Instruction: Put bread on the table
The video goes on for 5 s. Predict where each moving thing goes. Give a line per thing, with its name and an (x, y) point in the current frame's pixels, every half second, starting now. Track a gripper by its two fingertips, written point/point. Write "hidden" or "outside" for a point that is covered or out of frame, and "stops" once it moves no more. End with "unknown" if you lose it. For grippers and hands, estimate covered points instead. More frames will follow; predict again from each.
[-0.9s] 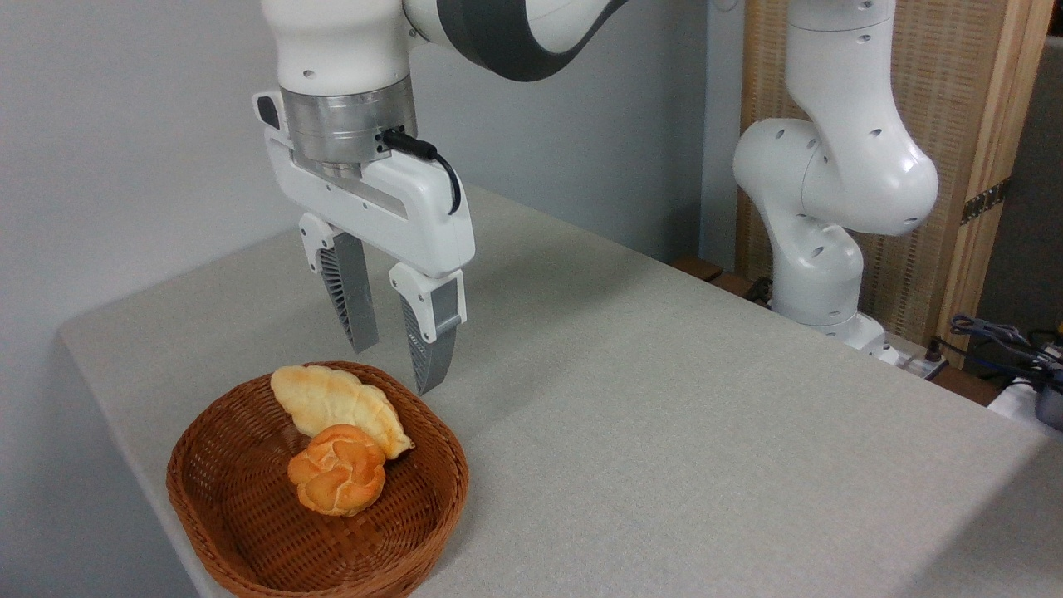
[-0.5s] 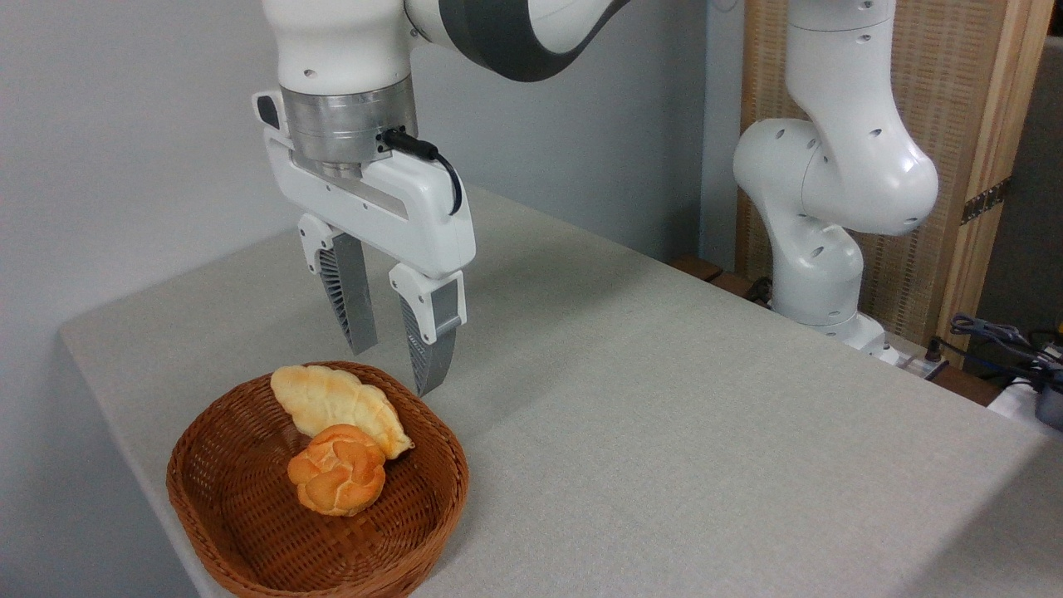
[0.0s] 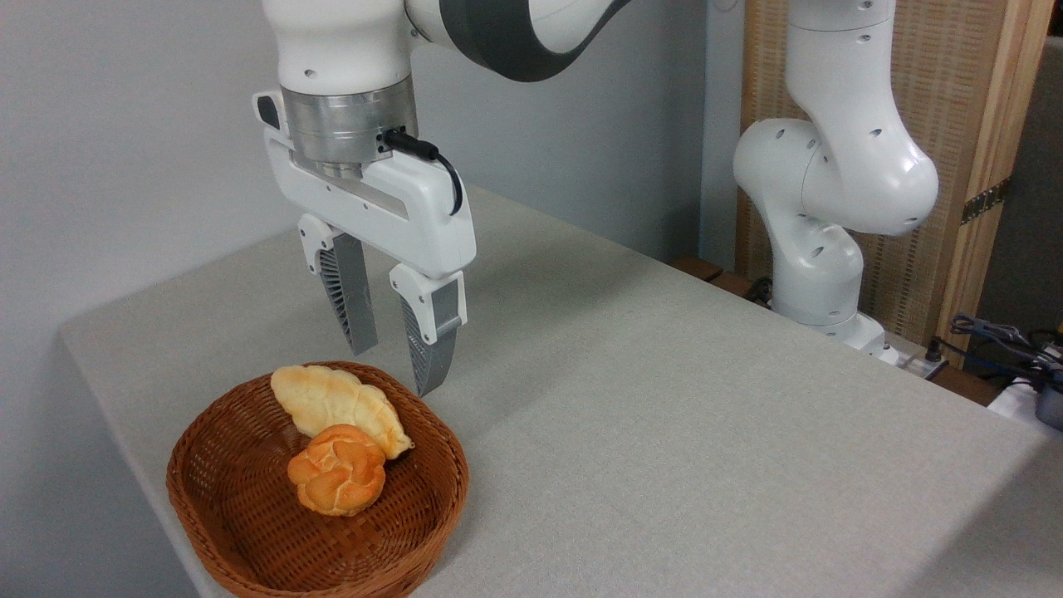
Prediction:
round orange bread roll: (337, 470) (337, 470) (337, 470) (337, 471) (340, 478) (344, 491) (346, 496) (344, 492) (366, 452) (435, 392) (500, 382)
robot gripper: (364, 350)/(427, 394) (357, 352)/(422, 395) (341, 376)/(388, 423) (337, 403)/(365, 453) (340, 430)/(354, 486) (340, 448)/(347, 508) (340, 461)/(345, 506) (338, 467)/(342, 488) (362, 430)/(368, 447) (426, 373)/(440, 388) (488, 369)/(505, 384)

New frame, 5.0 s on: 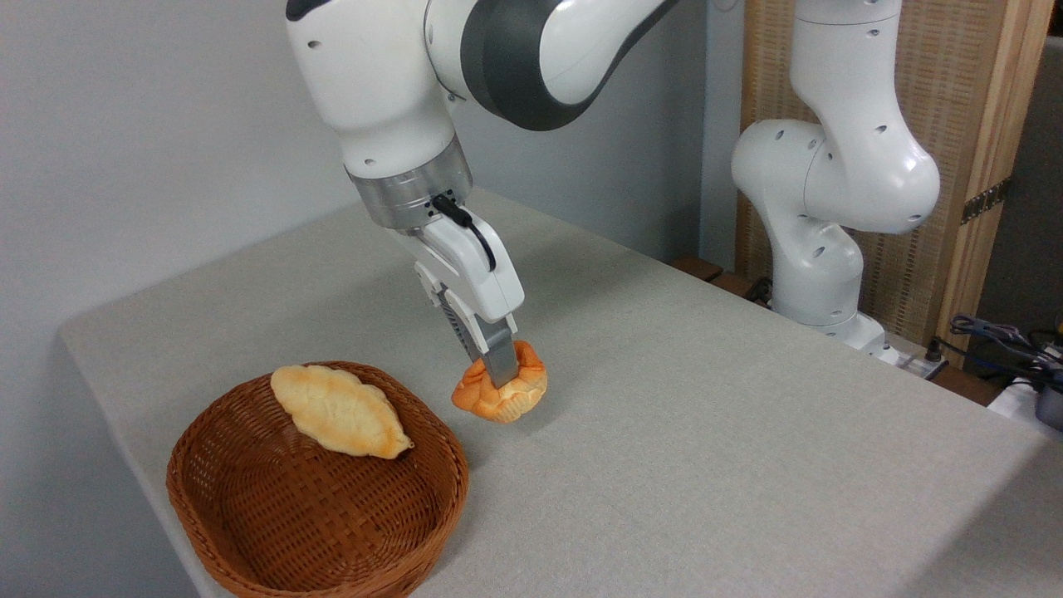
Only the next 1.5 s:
round orange bread roll: (500, 382) (541, 425) (570, 462) (570, 462)
robot gripper: (488, 369)/(505, 384) (473, 355)/(523, 399) (442, 360)/(488, 407) (409, 367)/(459, 415)

